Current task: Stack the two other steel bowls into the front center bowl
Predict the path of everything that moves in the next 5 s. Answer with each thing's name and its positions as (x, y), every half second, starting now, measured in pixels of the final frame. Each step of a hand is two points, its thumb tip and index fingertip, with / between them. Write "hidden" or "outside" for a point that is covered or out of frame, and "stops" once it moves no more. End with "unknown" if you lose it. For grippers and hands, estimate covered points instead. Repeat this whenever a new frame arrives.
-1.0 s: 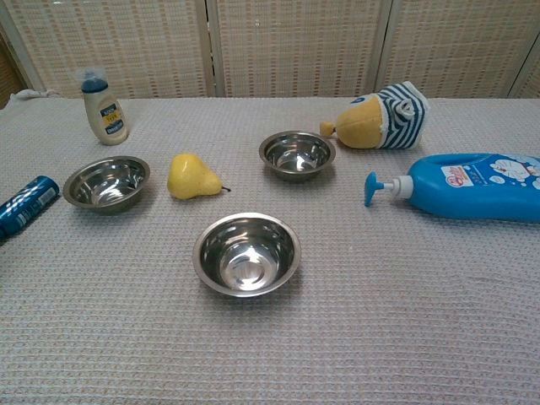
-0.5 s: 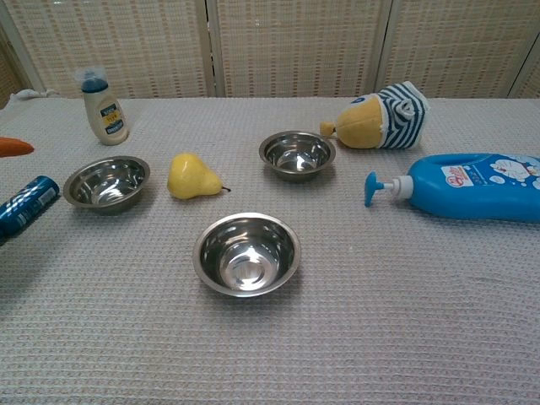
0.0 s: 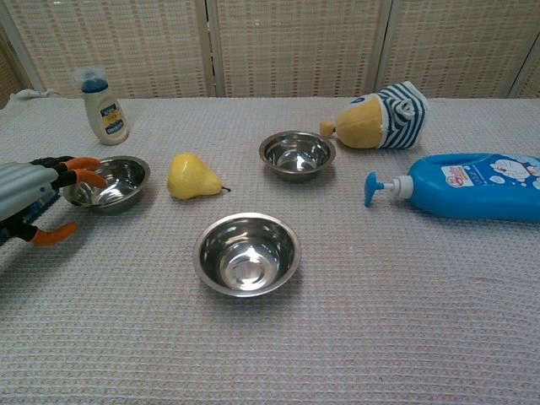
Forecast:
steel bowl: (107, 184) (114, 167) (170, 196) (234, 244) (248, 253) stops
steel bowl: (297, 155) (297, 155) (297, 155) (297, 155) (297, 155) (297, 155) (297, 155) (296, 156) (260, 137) (275, 218) (246, 250)
left robot hand: (76, 226)/(106, 185) (100, 199)/(104, 185) (152, 235)/(152, 225) (200, 280)/(219, 257) (181, 280)/(229, 212) (69, 250)/(112, 170) (9, 226)/(46, 144) (0, 216)/(21, 132) (0, 217)/(24, 133) (0, 224)/(35, 143) (0, 221)/(6, 139)
right robot hand: outside outside outside outside outside (392, 166)/(354, 99) (336, 171)/(317, 136) (297, 176)/(296, 166) (262, 172)/(266, 165) (297, 269)/(296, 259) (294, 252)/(230, 180)

